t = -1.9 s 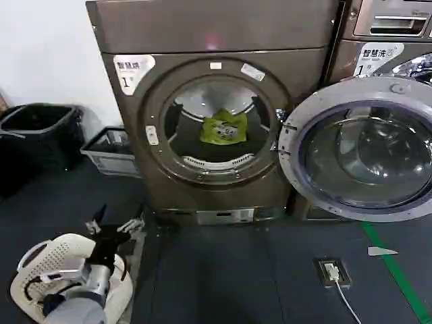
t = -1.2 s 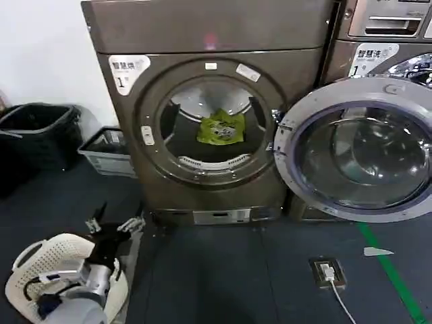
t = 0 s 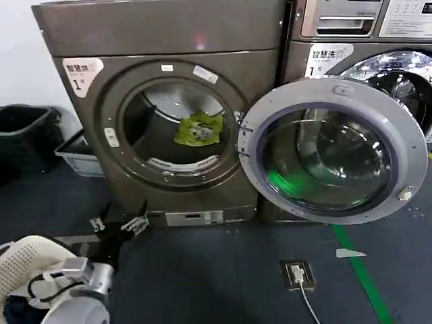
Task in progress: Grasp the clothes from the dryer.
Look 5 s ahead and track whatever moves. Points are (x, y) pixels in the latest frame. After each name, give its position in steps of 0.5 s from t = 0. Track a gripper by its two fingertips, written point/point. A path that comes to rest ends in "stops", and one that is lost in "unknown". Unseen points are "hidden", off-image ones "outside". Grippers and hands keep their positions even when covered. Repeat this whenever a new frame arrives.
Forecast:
green printed garment: (199, 130) (192, 130) (195, 130) (192, 135) (189, 140) (188, 144) (189, 150) (188, 157) (188, 164) (186, 171) (183, 182)

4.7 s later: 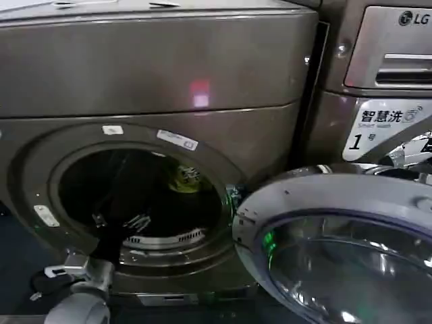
green printed garment: (186, 174) (182, 188) (180, 196) hidden hidden hidden hidden hidden hidden hidden hidden
robot's left gripper: (122, 197)/(150, 198) (121, 196)/(149, 197) (132, 184)/(158, 185) (153, 164)/(174, 164) (165, 151)/(184, 152) (188, 161)/(201, 171) (181, 187)/(184, 204) (176, 210)/(176, 211) (184, 206)/(184, 206) (192, 189)/(192, 189) (187, 160)/(187, 160)

